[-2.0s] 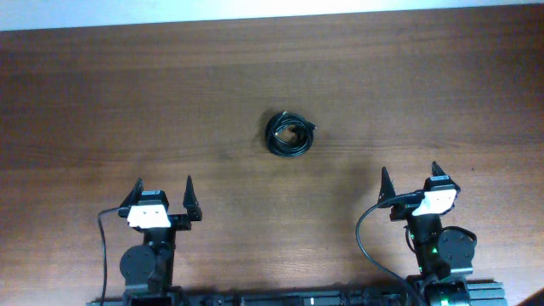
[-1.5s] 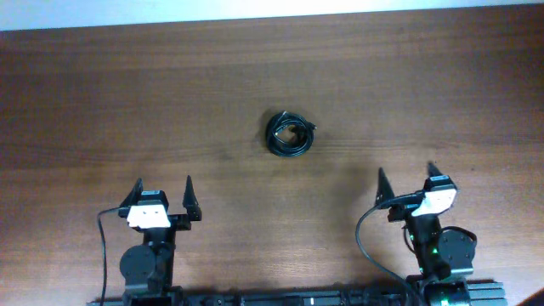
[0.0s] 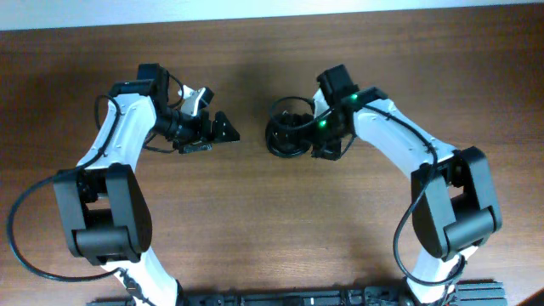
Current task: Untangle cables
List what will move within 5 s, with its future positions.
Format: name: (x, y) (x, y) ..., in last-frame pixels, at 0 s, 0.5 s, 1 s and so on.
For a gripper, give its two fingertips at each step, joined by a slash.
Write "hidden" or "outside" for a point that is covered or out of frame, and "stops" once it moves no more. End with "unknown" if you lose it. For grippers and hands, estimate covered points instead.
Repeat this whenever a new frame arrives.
black cable: (290, 133) (322, 145) (354, 157) (346, 154) (311, 141) (277, 128) (241, 109) (205, 90) (180, 87) (172, 101) (162, 102)
black cable: (290, 133) (322, 147) (354, 160) (347, 167) (312, 169) (278, 172) (263, 167) (263, 156) (262, 150) stops
black cable: (290, 133) (322, 147) (354, 160) (347, 167) (312, 169) (278, 172) (263, 167) (263, 156) (262, 150) stops
robot's left gripper: (211, 146)/(238, 137) (217, 153)/(243, 143) (224, 150)/(248, 140) (244, 133)/(252, 131) (277, 110)/(280, 128) (265, 86)/(265, 86) outside outside (100, 34)/(100, 34) (133, 91)/(172, 73) (239, 147)/(275, 146)
robot's right gripper: (280, 142)/(309, 153) (274, 111)/(274, 111) outside (261, 3)/(262, 3) (236, 16)/(236, 16) (309, 11)/(327, 29) (308, 101)/(348, 104) (305, 107)/(345, 110) (289, 136)/(325, 136) (287, 136)/(325, 136) (338, 106)/(377, 113)

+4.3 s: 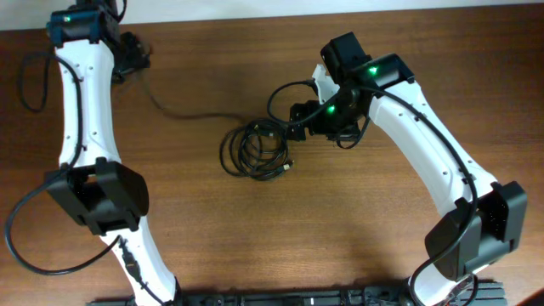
black cable: (177, 100) (164, 102) (162, 102) (164, 102) (165, 89) (166, 72) (93, 72) (99, 51) (99, 53) (92, 59) (83, 61)
robot's left gripper: (105, 77)/(139, 65) (210, 128)/(248, 122) (253, 146)/(278, 146) (263, 146)/(263, 146) (260, 41)/(260, 41) outside outside outside (83, 47)/(84, 47) (35, 89)/(54, 78) (20, 43)/(42, 20)
robot's right gripper: (288, 136)/(324, 136) (298, 124)/(336, 124) (351, 108)/(390, 117) stops

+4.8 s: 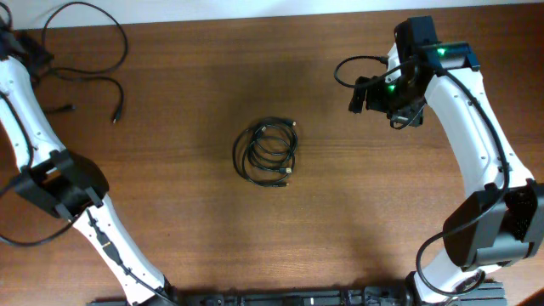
black cable: (83, 61) (83, 61) (79, 59) (73, 61) (75, 70) stops
robot's left gripper: (22, 71)/(41, 53) (42, 88)/(73, 66) (59, 72)/(59, 72) (23, 81)/(28, 77) (53, 57)/(64, 43) (162, 75)/(195, 60) (168, 84)/(206, 75) (196, 112)/(233, 107) (242, 116)/(274, 119) (249, 124)/(269, 128) (250, 126)/(269, 130)
robot's right gripper: (351, 108)/(390, 117) (351, 108)/(390, 117) (351, 108)/(390, 117) (351, 108)/(390, 117) (351, 108)/(390, 117) (351, 108)/(390, 117) (350, 101)/(388, 110) (407, 122)/(452, 125) (424, 119)/(466, 133) stops

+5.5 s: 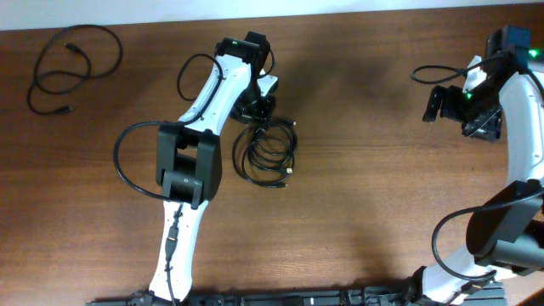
black cable: (266, 151) (265, 152) (266, 144) (275, 111) (280, 100) (271, 122) (266, 137) (265, 137) (265, 102) (231, 30) (69, 113)
black cable: (266, 151) (265, 153) (266, 147) (275, 122) (281, 113) (278, 127) (275, 136) (277, 137) (281, 125) (284, 99) (284, 99)
robot's left gripper: (250, 123)/(267, 128) (257, 123)/(265, 124) (260, 129)/(260, 129) (273, 57)/(273, 57) (278, 54)/(278, 54) (247, 53)/(248, 53) (221, 109)/(262, 109) (250, 118)/(285, 104) (283, 86)/(283, 86) outside outside

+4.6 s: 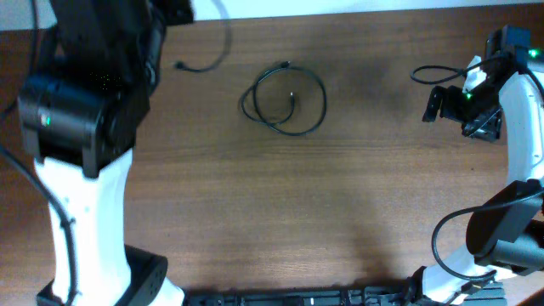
black cable: (194, 25) (38, 134) (38, 187) (36, 182) (34, 178) (32, 174) (32, 176) stops
black cable: (284, 99) (284, 99) (284, 99) (284, 99) (284, 99) (284, 99) (284, 99) (284, 99) (288, 99) (211, 69) (126, 49)
robot's left gripper: outside outside outside/(3, 166) outside (7, 150)/(42, 125) (17, 152)/(32, 137) (60, 159)/(60, 159) (78, 90)/(98, 62) (246, 109)/(270, 110) (154, 40)/(154, 40) (66, 38)/(66, 38)

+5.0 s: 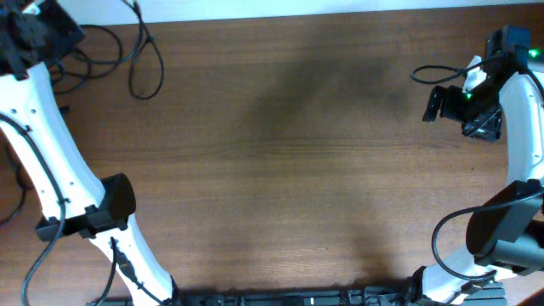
black cable: (126, 49) (119, 66) (112, 82) (111, 86) (112, 87) (113, 87) (111, 88) (108, 88) (104, 95) (92, 111) (95, 123)
robot's left gripper: (66, 38)/(66, 38) (52, 130)/(52, 130) (68, 110)/(68, 110) (77, 110)/(106, 83) (109, 132)/(109, 132) (81, 129)/(113, 114) (88, 127)/(104, 119) (70, 126)/(90, 120) (86, 128)/(86, 128) (41, 66)/(41, 66) (71, 91)/(71, 91)

